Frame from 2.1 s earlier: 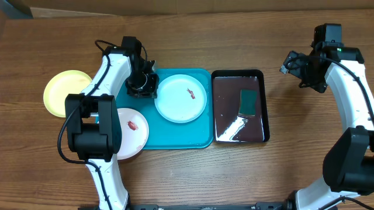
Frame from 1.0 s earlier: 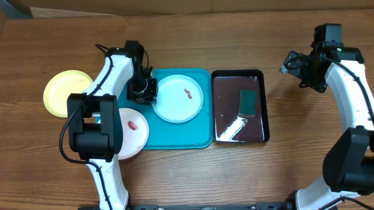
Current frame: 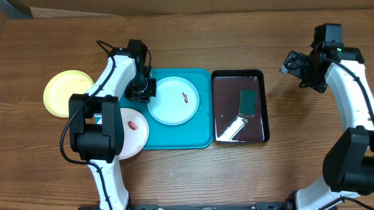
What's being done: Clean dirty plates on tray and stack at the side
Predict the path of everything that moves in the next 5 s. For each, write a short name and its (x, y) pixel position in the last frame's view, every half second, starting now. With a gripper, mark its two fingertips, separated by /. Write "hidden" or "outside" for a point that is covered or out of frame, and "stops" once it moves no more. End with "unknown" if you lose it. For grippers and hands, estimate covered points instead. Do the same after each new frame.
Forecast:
green sponge: (248, 103) (248, 103) (248, 103) (247, 103) (247, 103) (245, 104) (244, 100) (244, 97) (244, 89) (251, 83) (255, 81)
robot's right gripper: (284, 69)/(310, 82) (272, 85)/(297, 98) (242, 98)/(269, 100) (237, 100)/(261, 100) (237, 104)/(259, 104) (239, 104)/(255, 104) (240, 105)/(255, 106) (247, 106)/(247, 106) (246, 99)/(246, 99) (256, 84)/(256, 84) (257, 87)/(257, 87)

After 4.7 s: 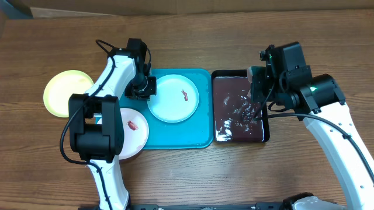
light blue plate: (173, 99) (173, 99) (173, 99) (173, 98) (173, 97) (173, 97) (173, 97) (173, 97) (175, 96) (179, 97) (182, 98)
green sponge: (255, 82) (254, 81) (253, 79) (253, 77) (251, 79) (244, 97) (241, 102) (240, 97) (233, 75) (211, 78) (190, 91)
robot's left gripper: (148, 99)/(148, 99) (147, 99)/(150, 99) (147, 99)/(150, 99) (147, 99)/(150, 98) (149, 98)/(149, 98) (149, 98)/(149, 98) (149, 98)/(149, 98) (149, 98)/(149, 98) (151, 97)/(151, 97) (158, 98)/(158, 98) (158, 98)/(158, 98)
robot's right gripper: (257, 87)/(257, 87) (257, 87)/(257, 87) (254, 84)/(254, 84) (254, 74)/(254, 74) (252, 85)/(252, 85) (245, 106)/(245, 106) (244, 102)/(244, 102) (241, 104)/(241, 104) (236, 80)/(236, 80) (199, 80)/(199, 80) (196, 90)/(196, 90)

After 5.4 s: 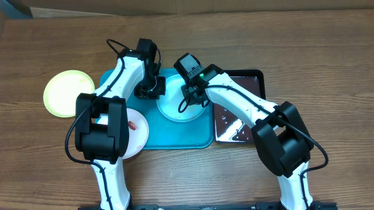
light blue plate: (182, 98) (182, 98) (182, 98) (182, 98) (180, 98) (181, 99) (181, 99) (181, 99) (181, 99) (179, 96) (171, 85)
green sponge: (191, 94) (192, 94) (194, 94) (195, 96) (179, 102) (207, 90) (242, 95) (245, 105) stops
robot's left gripper: (158, 98)/(158, 98) (158, 98)/(158, 98) (158, 98)/(158, 98) (158, 98)/(158, 98) (155, 98)/(156, 98) (156, 98)/(156, 98) (156, 98)/(156, 98) (155, 99)/(158, 99) (154, 98)/(159, 98) (155, 105)/(155, 105) (147, 84)/(147, 84)
robot's right gripper: (198, 94)/(198, 94) (199, 92)/(199, 92) (200, 91)/(200, 91) (199, 94)/(199, 94) (179, 106)/(179, 106) (213, 87)/(213, 87) (243, 94)/(243, 94) (235, 102)/(258, 100) (277, 68)/(303, 79) (282, 68)/(307, 80) (282, 68)/(307, 80)

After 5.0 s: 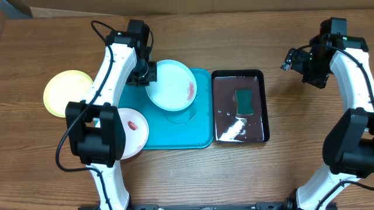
light blue plate: (171, 85) (198, 74) (224, 77) (236, 79) (238, 75) (239, 73) (240, 72) (240, 72) (241, 71) (236, 65) (216, 59)
robot's left gripper: (147, 84)/(147, 84) (166, 60)/(166, 60) (198, 70)/(198, 70) (210, 75)/(210, 75) (215, 71)/(215, 71) (216, 69)/(216, 69) (217, 69)/(217, 69) (217, 69)/(217, 69) (218, 68)/(218, 69) (215, 67)/(215, 67) (187, 65)/(187, 65)

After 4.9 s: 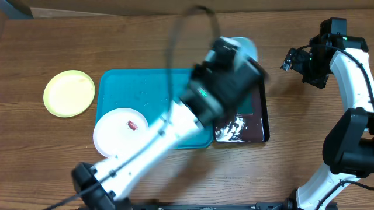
light blue plate: (230, 61) (159, 50) (119, 67) (79, 84) (65, 93) stops
robot's left gripper: (199, 64)/(199, 64) (126, 63)/(126, 62) (53, 94)/(53, 94) (47, 113)/(47, 113) (51, 114)/(51, 114) (52, 115)/(52, 114) (69, 115)/(78, 98) (93, 120)/(101, 103) (91, 147)/(101, 133) (99, 155)/(104, 149) (104, 158)/(107, 155)

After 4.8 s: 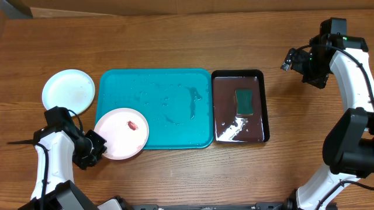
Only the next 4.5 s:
pink plate: (121, 134) (124, 135) (149, 112) (166, 98) (169, 102) stops
robot's left gripper: (102, 157)/(105, 152) (107, 156)/(107, 156) (122, 118)/(122, 118) (145, 110)/(145, 110) (140, 113)/(148, 110) (139, 106)/(146, 104) (143, 108)/(144, 108) stops
robot's right gripper: (282, 68)/(306, 80) (282, 68)/(306, 80) (282, 68)/(306, 80) (282, 68)/(306, 80) (282, 68)/(306, 80) (282, 68)/(306, 80) (277, 68)/(299, 81) (243, 95)/(265, 99) (235, 103)/(257, 103) (235, 102)/(252, 102)

